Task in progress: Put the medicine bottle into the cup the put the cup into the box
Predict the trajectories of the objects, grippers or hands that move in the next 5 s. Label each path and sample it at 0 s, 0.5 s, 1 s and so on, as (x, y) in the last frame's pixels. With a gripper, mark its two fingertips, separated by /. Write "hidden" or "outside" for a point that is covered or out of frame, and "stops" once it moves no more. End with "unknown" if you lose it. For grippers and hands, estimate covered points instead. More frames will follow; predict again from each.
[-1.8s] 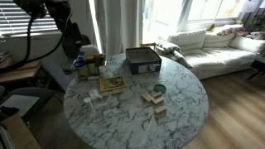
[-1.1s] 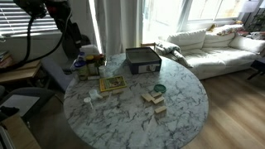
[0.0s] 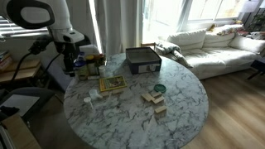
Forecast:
small white plastic scoop: (89, 103) (89, 103) (89, 103) (89, 103) (89, 103) (89, 99) (88, 89) (88, 83) (90, 86) (91, 88) (92, 90)
gripper: (73, 77)/(73, 68) (75, 87)/(77, 78) (80, 103)/(86, 94) (82, 106)/(89, 96) (85, 104)/(89, 99) (86, 101)/(89, 97) (82, 87)/(84, 83) (84, 85)/(86, 81) (87, 87)/(89, 83) (88, 89)/(91, 83) (92, 91)/(97, 82)

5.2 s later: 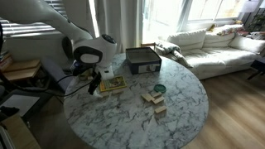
small white plastic scoop: (93, 90) (93, 90) (93, 90) (94, 87) (94, 83) (92, 71) (93, 60) (96, 55) (97, 55) (100, 56) (101, 59)
translucent measuring cup: (94, 94) (94, 94) (94, 94) (95, 91) (95, 87) (94, 75) (95, 64) (97, 59) (98, 59) (101, 60) (101, 62)
gripper: (92, 94)/(98, 85) (93, 97)/(98, 91) (97, 97)/(101, 94) (99, 96)/(101, 94) (100, 92)/(102, 90) (97, 80)/(99, 78) (99, 68)/(101, 66) (99, 64)/(101, 62) (101, 64)/(103, 63) (104, 66)/(106, 65) (104, 68)/(106, 67)

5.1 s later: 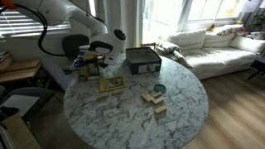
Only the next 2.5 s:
gripper: (104, 68)/(106, 67) (103, 69)/(109, 66) (102, 62)/(112, 57) (100, 54)/(109, 47) (98, 48)/(103, 38) unknown

